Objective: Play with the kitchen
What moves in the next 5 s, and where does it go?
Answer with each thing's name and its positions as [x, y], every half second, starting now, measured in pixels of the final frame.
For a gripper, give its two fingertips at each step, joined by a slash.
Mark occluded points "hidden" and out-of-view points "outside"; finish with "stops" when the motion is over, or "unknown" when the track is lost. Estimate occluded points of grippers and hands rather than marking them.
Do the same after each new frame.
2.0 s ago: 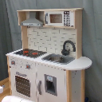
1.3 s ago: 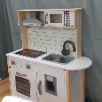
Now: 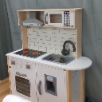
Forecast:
white robot gripper: outside [0, 71]/[3, 79] [0, 69]/[5, 77] [0, 66]/[7, 75] [1, 64]/[8, 72] [3, 63]/[10, 71] [5, 62]/[11, 70] [6, 61]/[12, 70] [8, 60]/[13, 68] [10, 59]/[15, 66] [11, 59]/[15, 65]

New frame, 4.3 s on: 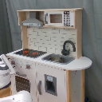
white robot gripper: [10, 58]/[15, 67] [11, 59]/[15, 66] [11, 60]/[15, 65] [12, 60]/[15, 64] [12, 61]/[15, 64] [12, 61]/[15, 64] [11, 62]/[15, 64] [11, 62]/[15, 63] [11, 62]/[16, 63] [10, 63]/[16, 62] [10, 63]/[16, 61]

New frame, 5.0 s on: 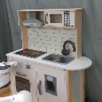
white robot gripper: [10, 63]/[16, 61] [9, 63]/[16, 62] [8, 63]/[16, 63] [7, 63]/[16, 65] [5, 64]/[14, 67] [4, 64]/[12, 69] [5, 65]/[12, 69] [9, 65]/[16, 70] [13, 65]/[19, 71] [17, 65]/[23, 71] [20, 64]/[27, 70]

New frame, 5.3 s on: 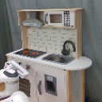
white robot gripper: [20, 63]/[28, 69] [21, 62]/[29, 69] [23, 62]/[31, 69] [25, 64]/[32, 70] [26, 64]/[33, 70] [26, 65]/[32, 69] [26, 65]/[31, 69] [26, 66]/[31, 68] [26, 66]/[30, 67] [25, 67]/[30, 67] [25, 67]/[30, 66]

